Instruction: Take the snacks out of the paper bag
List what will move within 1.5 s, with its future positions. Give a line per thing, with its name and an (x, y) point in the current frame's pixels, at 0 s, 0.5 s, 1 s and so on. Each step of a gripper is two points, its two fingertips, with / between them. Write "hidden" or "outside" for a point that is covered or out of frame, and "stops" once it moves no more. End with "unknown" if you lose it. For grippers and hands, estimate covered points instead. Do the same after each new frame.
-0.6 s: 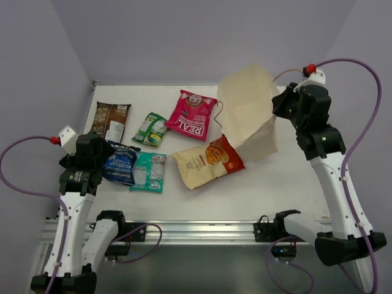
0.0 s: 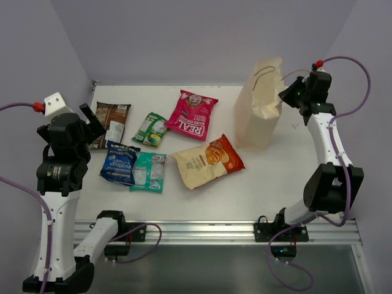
robot's left gripper: (67, 135)/(93, 121) (63, 124)/(90, 111) (61, 114)/(90, 102) (18, 131)/(53, 121)
robot's right gripper: (280, 93)/(280, 93) (285, 94)/(290, 97) (295, 84)/(318, 93) (308, 115)/(340, 114)

